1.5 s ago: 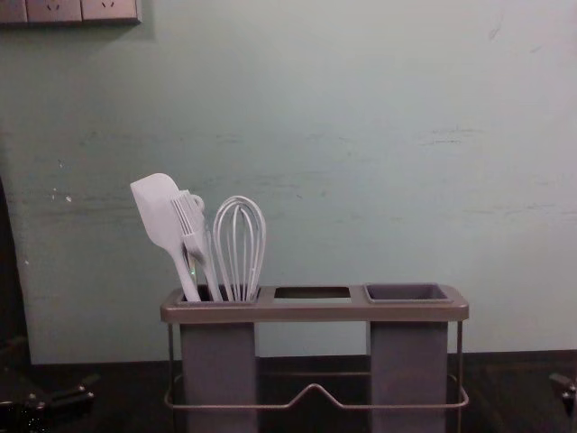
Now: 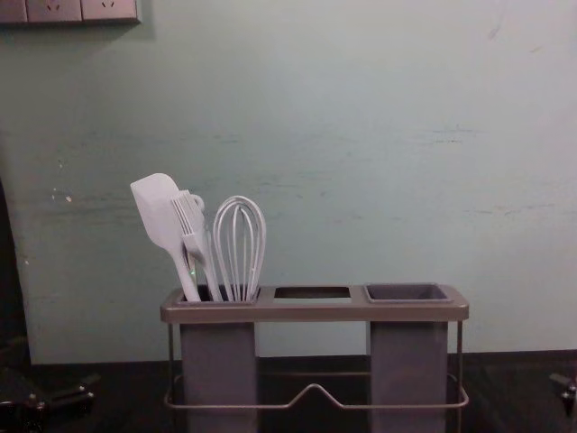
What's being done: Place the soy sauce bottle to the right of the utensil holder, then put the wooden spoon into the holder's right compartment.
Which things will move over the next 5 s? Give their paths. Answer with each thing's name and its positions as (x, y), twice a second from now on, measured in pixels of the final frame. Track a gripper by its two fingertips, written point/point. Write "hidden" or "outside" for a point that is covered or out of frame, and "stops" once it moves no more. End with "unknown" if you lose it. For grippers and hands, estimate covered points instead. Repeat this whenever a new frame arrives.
soy sauce bottle with red cap: hidden hidden hidden hidden hidden hidden hidden hidden hidden (549, 370) (536, 369)
right gripper: (554, 378)/(575, 343) (556, 377)/(575, 342) outside outside outside (542, 384)/(575, 361) (544, 382)/(575, 360) (553, 373)/(575, 357) (546, 349)/(573, 339) (526, 320)/(566, 310) (504, 306)/(549, 297)

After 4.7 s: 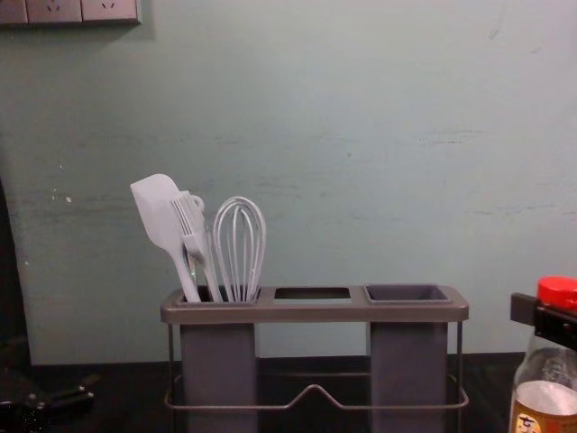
soy sauce bottle with red cap: (549, 370) (529, 367) (517, 364) (510, 364) (509, 368) stops
right gripper: (518, 308)/(563, 299) (497, 304)/(542, 296) (486, 299)/(532, 292) (481, 296)/(529, 287) (484, 280)/(537, 268) (475, 299)/(533, 274) (459, 339)/(521, 299) outside outside outside outside

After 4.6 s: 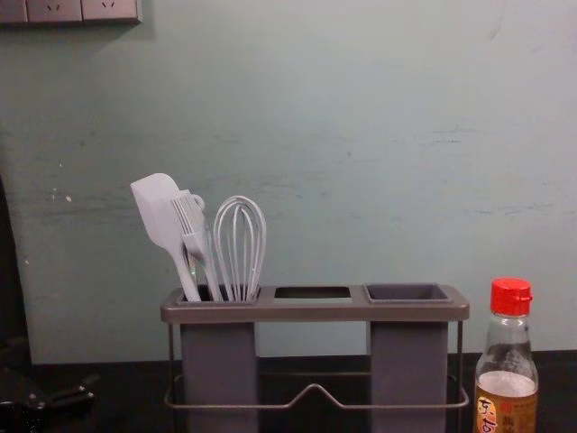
wooden spoon: hidden hidden hidden hidden hidden hidden hidden hidden (424, 431) (471, 339) (489, 310)
right gripper: outside outside outside outside outside outside outside outside (371, 431)/(437, 409) (393, 327)/(460, 284) (413, 288)/(483, 253)

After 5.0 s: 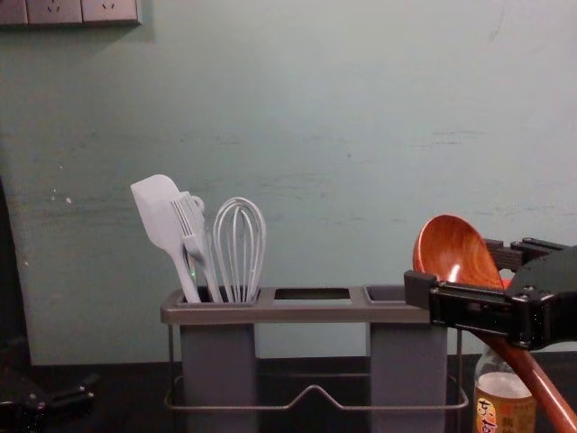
wooden spoon: (489, 310) (487, 291) (469, 247) (439, 186) (408, 125) (382, 139) (366, 164) (371, 206) (377, 230) (380, 239) (377, 275)
right gripper: (413, 288)/(483, 253) (412, 263)/(485, 232) (397, 212)/(469, 185) (372, 144)/(442, 121) (346, 77)/(415, 57) (325, 97)/(390, 73) (310, 125)/(373, 101) (318, 171)/(380, 146) (324, 197)/(387, 172) (329, 203)/(393, 178) (332, 190)/(402, 161)

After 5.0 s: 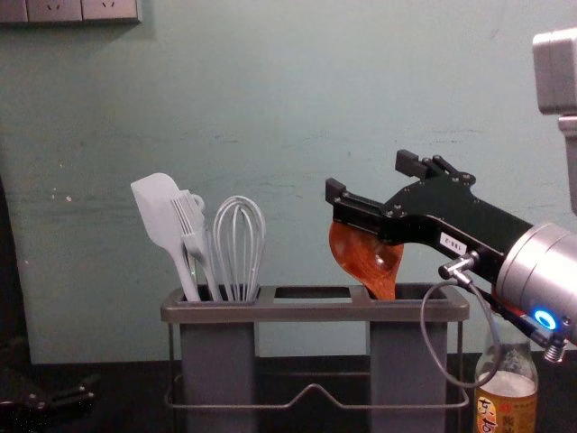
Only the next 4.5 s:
right gripper: (332, 190)/(402, 161) (341, 205)/(417, 173) (457, 239)/(517, 213) (527, 260)/(575, 236) outside (569, 348)/(575, 320) stops

